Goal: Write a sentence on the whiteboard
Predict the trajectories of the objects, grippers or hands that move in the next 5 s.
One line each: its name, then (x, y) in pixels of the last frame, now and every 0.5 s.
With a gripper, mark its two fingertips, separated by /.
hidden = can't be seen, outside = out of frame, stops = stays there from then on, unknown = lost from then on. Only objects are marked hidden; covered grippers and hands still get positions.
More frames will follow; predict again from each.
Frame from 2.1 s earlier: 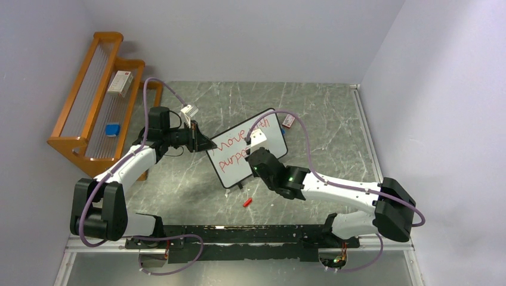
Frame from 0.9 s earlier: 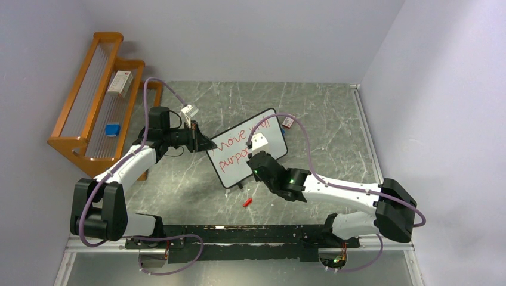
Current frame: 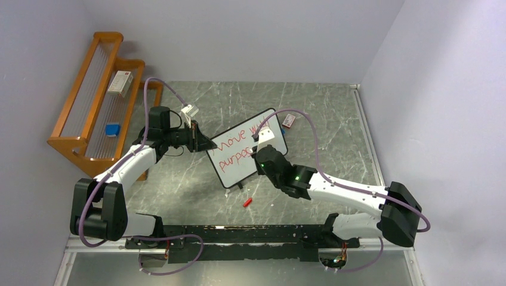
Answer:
white marker with red tip: (257, 156) (258, 154) (259, 153) (260, 152) (259, 152) (258, 153) (257, 156) (259, 157) (261, 156) (267, 151) (266, 150)
robot's right gripper: (256, 156)/(258, 155) (257, 156)/(258, 156) (259, 154)/(261, 154) (260, 153)/(262, 152) (259, 152)/(261, 152) (257, 154)/(259, 153) (256, 157)/(258, 156) (260, 158)/(262, 157) (263, 156)/(264, 155) (267, 149)/(269, 149) (266, 149)/(268, 149)

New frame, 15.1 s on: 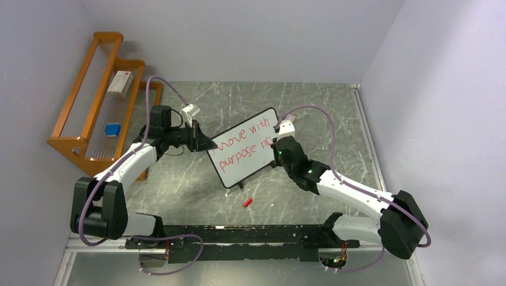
white marker with red tip: (276, 146) (276, 147) (277, 148) (277, 144) (277, 141) (278, 145) (278, 143) (277, 139) (279, 142) (279, 141) (279, 136)
robot's right gripper: (276, 149)/(278, 148) (276, 150)/(277, 149) (276, 150)/(278, 149) (277, 146)/(279, 146) (276, 142)/(278, 141) (279, 148)/(280, 147) (278, 145)/(280, 145) (278, 140)/(279, 139) (280, 146)/(282, 146) (281, 142)/(282, 142) (280, 136)/(282, 136)

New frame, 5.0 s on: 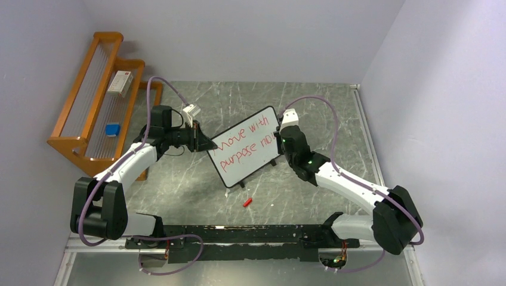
white marker with red tip: (279, 136) (282, 141) (282, 141) (284, 142) (295, 144) (298, 146) (302, 148) stops
robot's left gripper: (217, 147)/(217, 147) (217, 147)/(217, 147) (217, 147)/(217, 147) (217, 147)/(217, 147) (205, 137)/(215, 141) (190, 138)/(207, 145) (224, 188)/(239, 200) (241, 198)/(251, 208) (248, 201)/(251, 204) (248, 201)/(251, 204) (248, 197)/(248, 197)
robot's right gripper: (280, 136)/(282, 136) (282, 143)/(284, 143) (283, 144)/(285, 144) (284, 144)/(286, 143) (295, 144)/(297, 143) (303, 146)/(305, 146) stops

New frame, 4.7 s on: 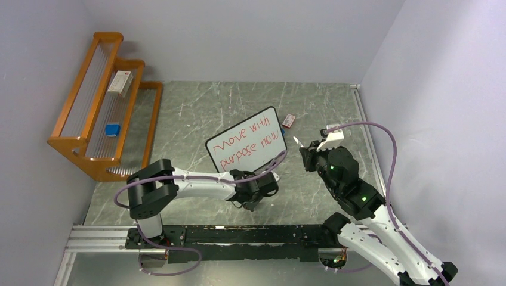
white marker with red tip: (304, 149) (300, 147) (287, 145) (276, 141) (265, 143) (261, 143) stops
robot's left gripper: (250, 203)/(250, 204) (250, 173)/(250, 173) (240, 130)/(241, 130) (239, 123)/(239, 123) (239, 119)/(239, 118) stops
robot's right gripper: (302, 147)/(304, 147) (298, 145)/(300, 145) (282, 144)/(284, 143) (275, 140)/(276, 139) (259, 144)/(261, 143) stops

